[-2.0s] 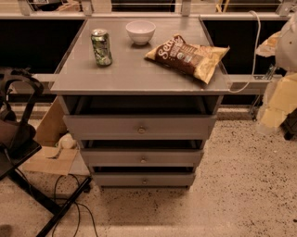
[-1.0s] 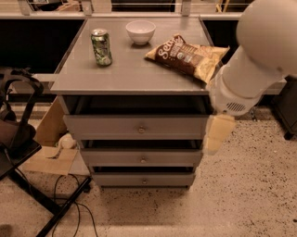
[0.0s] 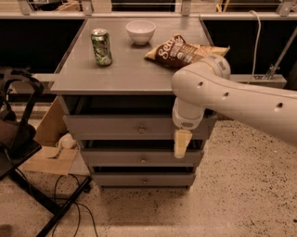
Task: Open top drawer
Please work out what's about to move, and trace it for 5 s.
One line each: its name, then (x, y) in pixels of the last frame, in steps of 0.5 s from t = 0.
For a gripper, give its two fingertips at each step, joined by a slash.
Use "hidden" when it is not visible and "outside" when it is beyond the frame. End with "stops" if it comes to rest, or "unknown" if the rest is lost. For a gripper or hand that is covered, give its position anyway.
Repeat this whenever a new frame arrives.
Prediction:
grey top drawer: (141, 113) (141, 113) (141, 113) (141, 113) (141, 114) (141, 116) (141, 117) (140, 119) (140, 121) stops
robot gripper: (179, 157)/(179, 109) (180, 148)/(180, 114) (180, 139)/(180, 119) (181, 132)/(181, 122) (182, 128)/(182, 123) (183, 128)/(183, 123) (183, 129)/(183, 124) (186, 133)/(186, 128) (187, 135)/(187, 130) (189, 136)/(189, 131) (191, 137)/(191, 132)

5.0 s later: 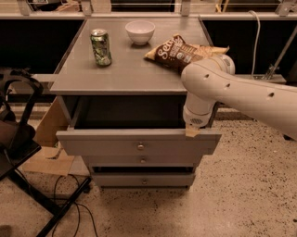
grey top drawer: (140, 122) (140, 125) (140, 125) (140, 125) (140, 125) (140, 125) (139, 129) (139, 133) (139, 137) (138, 141) (138, 145)
robot gripper: (191, 137)/(191, 132) (194, 137)/(194, 133) (194, 137)/(194, 133) (191, 149)/(192, 121) (191, 159)/(191, 111) (192, 168)/(192, 120) (193, 172)/(193, 142) (195, 168)/(195, 154) (198, 170)/(197, 162) (201, 179)/(200, 171) (205, 187)/(204, 179)

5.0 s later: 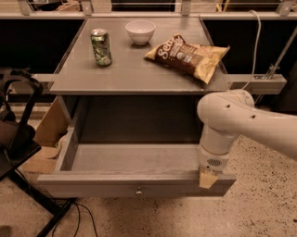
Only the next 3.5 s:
grey top drawer: (138, 145) (137, 149) (137, 151) stops
robot gripper: (205, 187)/(204, 179) (208, 194)/(207, 185) (209, 198)/(208, 188) (209, 199)/(208, 189) (209, 205)/(207, 182) (209, 214)/(206, 171) (211, 224)/(206, 159) (220, 219)/(211, 156)

